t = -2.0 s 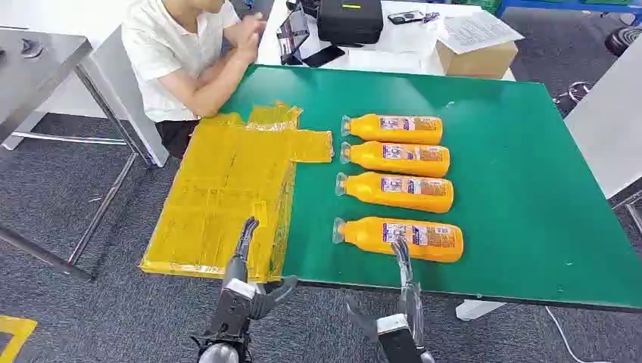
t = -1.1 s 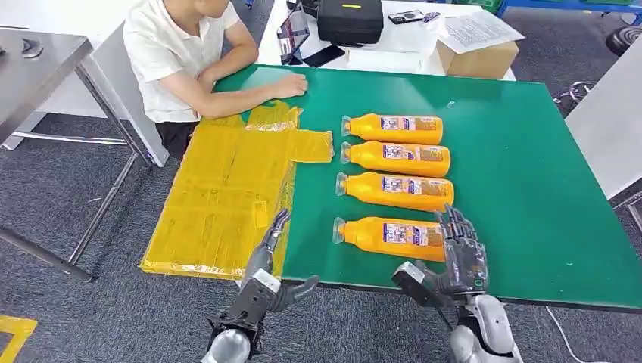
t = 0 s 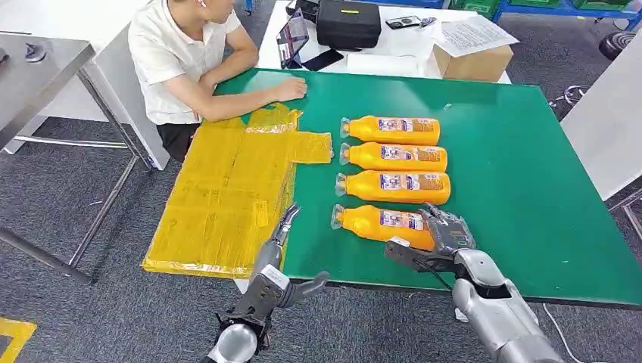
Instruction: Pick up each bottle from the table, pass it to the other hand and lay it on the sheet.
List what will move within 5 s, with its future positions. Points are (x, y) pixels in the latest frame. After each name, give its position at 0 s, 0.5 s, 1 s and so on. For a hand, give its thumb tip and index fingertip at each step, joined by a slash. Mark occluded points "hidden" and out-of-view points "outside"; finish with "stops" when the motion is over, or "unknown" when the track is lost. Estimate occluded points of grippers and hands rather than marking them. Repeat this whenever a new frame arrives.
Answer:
orange detergent bottle: (395, 226) (391, 227) (359, 228) (333, 217) (304, 220) (275, 245) (266, 236) (236, 216) (211, 222) (215, 214) (217, 213)
orange detergent bottle: (396, 187) (396, 185) (394, 185) (396, 183) (396, 183) (396, 183) (396, 183) (396, 183) (396, 183) (396, 183) (400, 199)
left robot hand: (327, 274)/(298, 206) (325, 269)/(295, 204) (316, 263)/(286, 210) (314, 274)/(299, 230) (308, 270)/(291, 227) (306, 263)/(284, 206) (291, 255)/(280, 215) (265, 220)/(221, 202) (239, 239)/(220, 198) (233, 230)/(234, 187) (256, 234)/(239, 183)
right robot hand: (412, 253)/(419, 209) (411, 253)/(415, 214) (382, 261)/(386, 220) (347, 258)/(362, 213) (319, 267)/(332, 221) (300, 284)/(298, 233) (281, 300)/(288, 226) (287, 294)/(320, 225) (365, 247)/(438, 204) (376, 242)/(449, 204) (383, 248)/(438, 206)
human hand on the left: (299, 80)/(306, 87) (299, 80)/(306, 87) (298, 80)/(305, 87) (300, 77)/(307, 84) (300, 77)/(307, 84) (300, 76)/(307, 83) (300, 76)/(307, 83) (300, 76)/(307, 83) (300, 76)/(307, 83) (300, 78)/(307, 85) (319, 123)/(323, 133)

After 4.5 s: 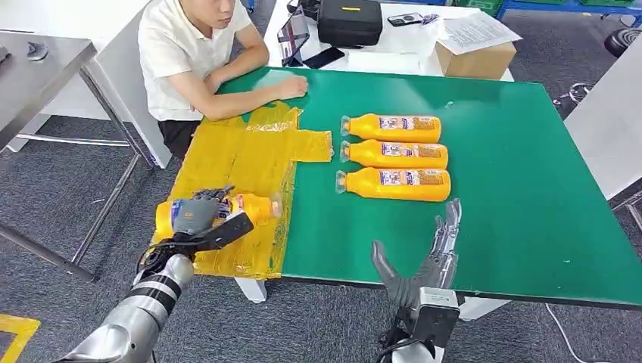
orange detergent bottle: (215, 214) (217, 213) (220, 213) (223, 213) (217, 204) (251, 124) (258, 104) stops
orange detergent bottle: (396, 183) (400, 199) (403, 215) (406, 231) (405, 220) (405, 218) (397, 218) (371, 219) (321, 213) (289, 214) (279, 224)
left robot hand: (233, 230)/(234, 187) (256, 234)/(239, 183) (279, 239)/(245, 179) (302, 244)/(251, 175) (320, 247)/(275, 175) (326, 251)/(284, 178) (324, 250)/(283, 178) (320, 246)/(284, 188) (332, 258)/(304, 218) (323, 251)/(282, 214) (314, 245)/(276, 213)
right robot hand: (376, 242)/(449, 204) (383, 248)/(438, 206) (389, 254)/(427, 209) (395, 261)/(415, 212) (400, 247)/(416, 197) (405, 241)/(420, 194) (406, 246)/(414, 203) (383, 254)/(390, 210) (331, 255)/(341, 206) (307, 265)/(313, 216) (293, 277)/(303, 222)
human hand on the left: (300, 78)/(307, 85) (319, 123)/(323, 133) (338, 168)/(338, 181) (357, 213)/(354, 230) (277, 201)/(264, 216) (291, 123)/(284, 136) (297, 122)/(293, 133) (296, 135)/(293, 145) stops
human hand on the right: (206, 81)/(194, 108) (205, 88)/(199, 110) (204, 94)/(204, 112) (204, 100)/(209, 114) (199, 98)/(202, 113) (207, 86)/(203, 103) (199, 91)/(198, 109) (191, 97)/(194, 115) (191, 94)/(194, 111) stops

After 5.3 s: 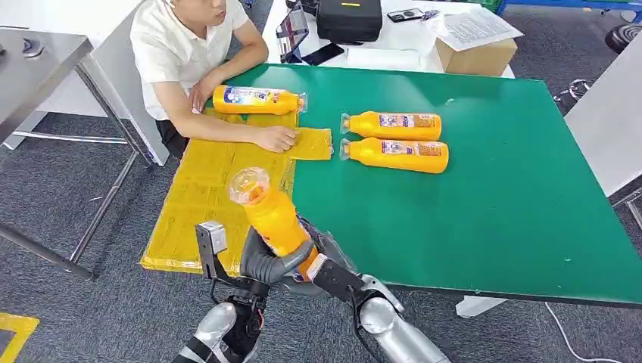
orange detergent bottle: (278, 226) (244, 193) (241, 211) (239, 210) (244, 211) (248, 213) (249, 213) (249, 213) (252, 162) (252, 126) (254, 123)
orange detergent bottle: (397, 155) (397, 155) (397, 155) (397, 155) (397, 155) (401, 171) (402, 209) (398, 222) (398, 217) (381, 220) (353, 219)
left robot hand: (310, 244)/(273, 212) (270, 208)/(231, 170) (248, 230)/(249, 189) (244, 229)/(255, 187) (273, 217)/(265, 156) (284, 205)/(247, 142) (302, 224)/(255, 164) (325, 246)/(287, 178) (329, 249)/(293, 178) (332, 246)/(293, 173) (308, 235)/(277, 188)
right robot hand: (286, 282)/(300, 219) (279, 299)/(299, 227) (312, 278)/(319, 213) (324, 267)/(328, 208) (329, 270)/(334, 209) (327, 272)/(342, 212) (365, 263)/(387, 208) (407, 252)/(425, 200) (416, 244)/(431, 198) (409, 249)/(414, 209) (368, 258)/(380, 214)
human hand on the left: (297, 132)/(295, 142) (297, 132)/(295, 142) (297, 132)/(295, 142) (297, 132)/(295, 142) (313, 132)/(315, 146) (343, 153)/(342, 169) (361, 197)/(353, 214) (322, 197)/(315, 224) (292, 150)/(281, 173) (285, 123)/(280, 139) (263, 178)/(256, 188)

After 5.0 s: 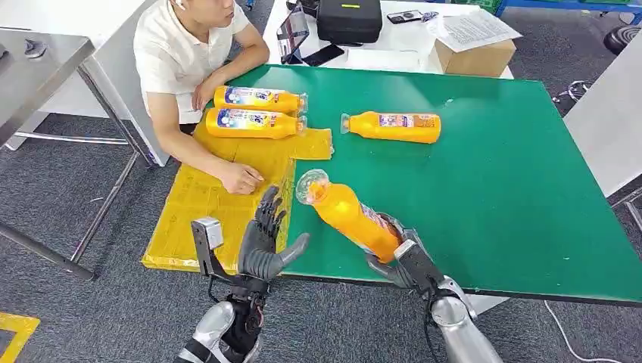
orange detergent bottle: (353, 219) (321, 218) (288, 218) (251, 198) (233, 191) (233, 198) (236, 208) (238, 216) (237, 214) (230, 207) (234, 179)
orange detergent bottle: (394, 126) (394, 126) (394, 126) (394, 126) (394, 126) (395, 126) (395, 126) (393, 145) (388, 214) stops
left robot hand: (308, 235)/(277, 188) (308, 233)/(278, 183) (309, 232)/(280, 177) (281, 208)/(233, 176) (259, 206)/(219, 170) (262, 217)/(245, 176) (271, 230)/(277, 186) (285, 241)/(296, 188) (314, 243)/(271, 167) (323, 245)/(280, 170) (326, 244)/(284, 169)
right robot hand: (368, 258)/(380, 214) (337, 260)/(346, 214) (305, 263)/(311, 214) (310, 285)/(318, 228) (332, 288)/(350, 231) (337, 286)/(358, 229) (336, 284)/(360, 226) (346, 282)/(368, 226) (386, 278)/(398, 224) (403, 256)/(414, 201) (407, 245)/(415, 198)
human hand on the left: (263, 178)/(256, 188) (263, 177)/(255, 187) (263, 176)/(255, 187) (258, 174)/(252, 185) (297, 117)/(297, 132) (325, 106)/(322, 121) (347, 111)/(340, 125) (362, 133)/(350, 146) (339, 198)/(324, 211) (289, 197)/(274, 216) (276, 171)/(264, 192)

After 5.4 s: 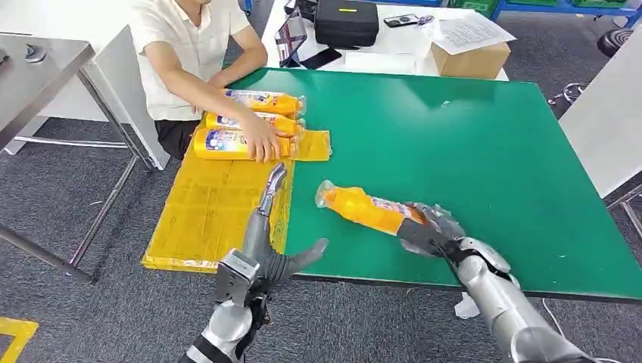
orange detergent bottle: (378, 213) (359, 223) (322, 216) (300, 218) (273, 215) (252, 203) (244, 200) (258, 211) (251, 210) stops
left robot hand: (327, 241)/(285, 165) (309, 229)/(271, 174) (325, 254)/(289, 203) (325, 251)/(295, 202) (318, 243)/(299, 196) (299, 231)/(269, 198) (269, 222)/(241, 193) (249, 230)/(248, 190) (237, 233)/(245, 187) (243, 235)/(262, 186) (256, 230)/(279, 181)
right robot hand: (403, 242)/(408, 205) (375, 259)/(383, 219) (334, 261)/(350, 218) (318, 266)/(328, 217) (304, 264)/(304, 207) (290, 270)/(293, 207) (282, 294)/(293, 227) (292, 309)/(301, 245) (290, 312)/(304, 246) (289, 317)/(306, 250) (291, 319)/(307, 251)
human hand on the left: (286, 137)/(278, 157) (290, 125)/(286, 141) (272, 40)/(276, 51) (274, 43)/(279, 56) stops

